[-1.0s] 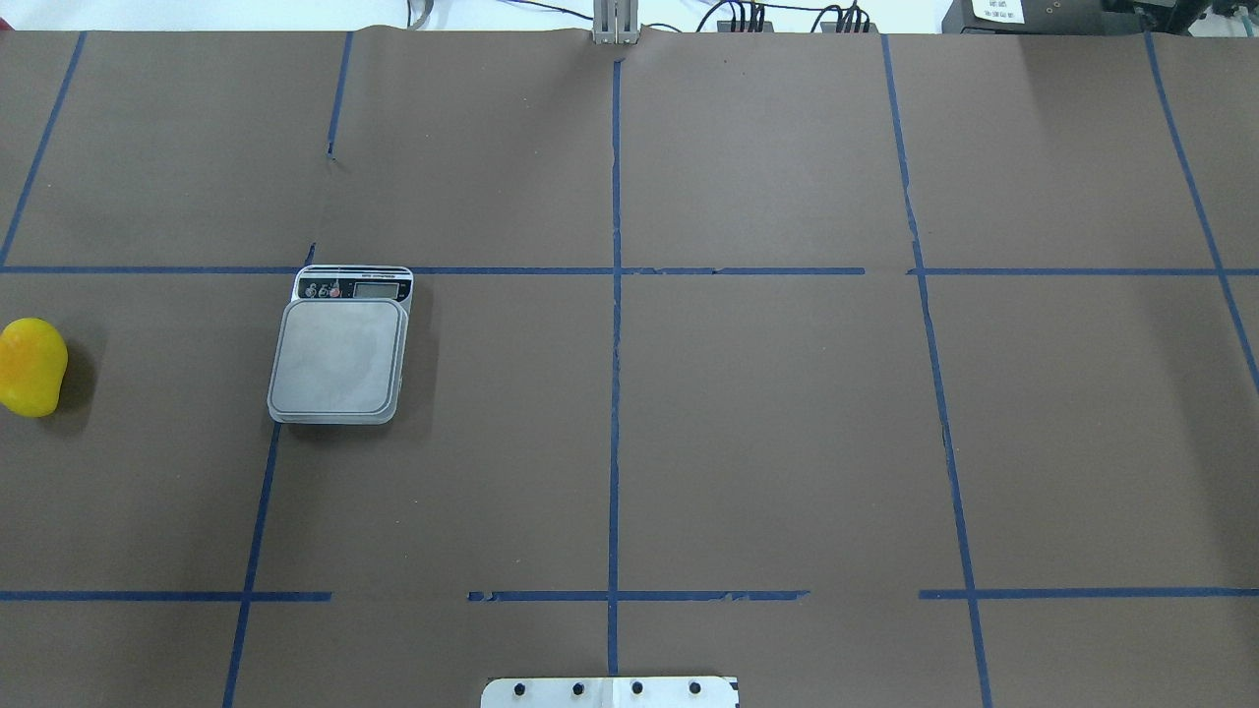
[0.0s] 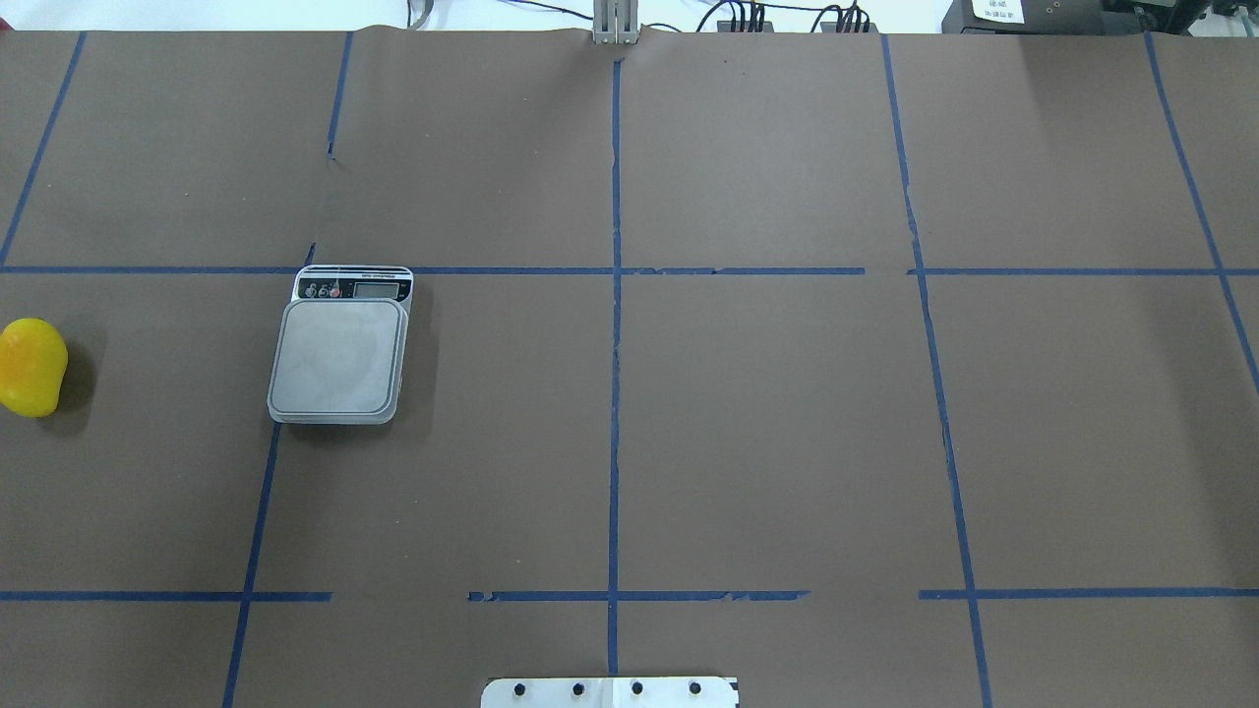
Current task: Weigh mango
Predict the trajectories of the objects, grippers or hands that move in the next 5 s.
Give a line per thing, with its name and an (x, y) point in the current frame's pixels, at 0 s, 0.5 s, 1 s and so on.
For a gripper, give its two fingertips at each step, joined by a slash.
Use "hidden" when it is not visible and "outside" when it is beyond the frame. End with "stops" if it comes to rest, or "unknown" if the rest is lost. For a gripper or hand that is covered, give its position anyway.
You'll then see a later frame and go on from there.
yellow mango: (29, 366) (29, 366) (29, 366) (29, 366) (29, 366) (41, 358) (137, 344) (298, 328) (346, 334) (338, 342) (338, 342)
robot's left gripper: outside outside outside outside/(66, 349) (28, 388)/(97, 378) (59, 383)/(105, 376) (184, 309)/(228, 295) (341, 331)/(387, 315) (344, 363)/(391, 349) (334, 371)/(381, 358) (303, 349)/(375, 328)

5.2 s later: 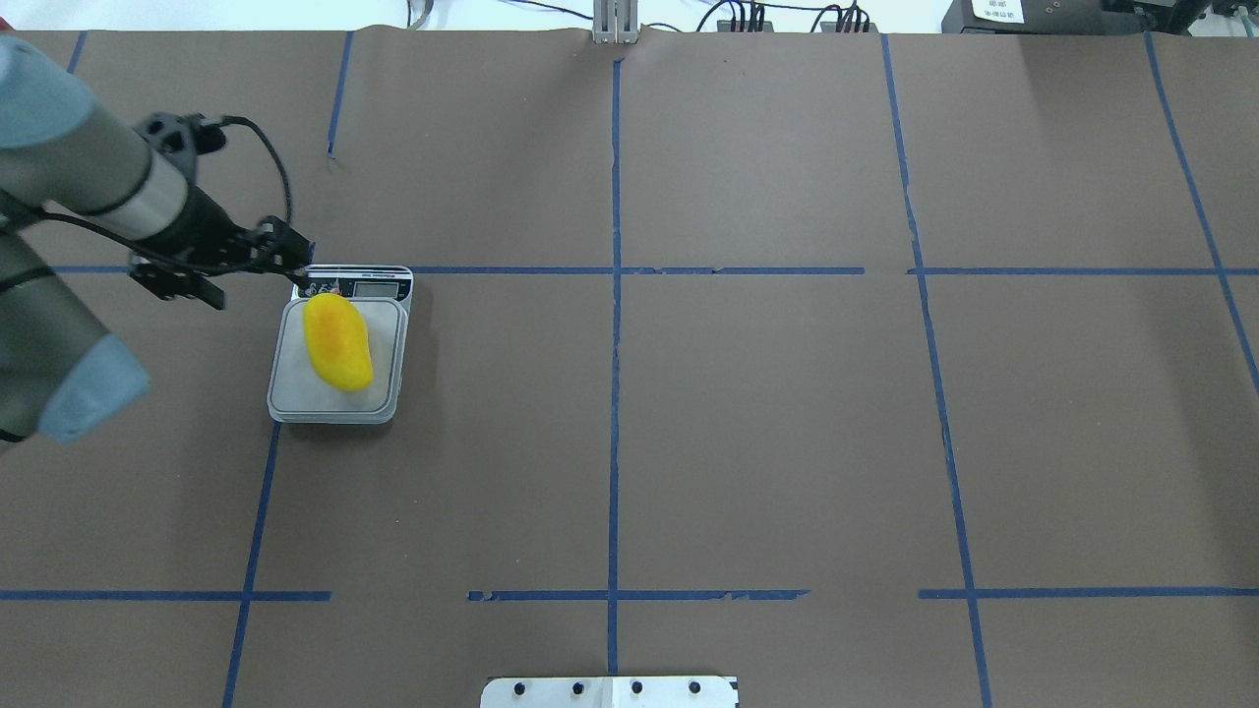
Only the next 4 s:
robot's left gripper: (242, 310)/(316, 292) outside/(16, 231) outside outside outside outside outside outside outside

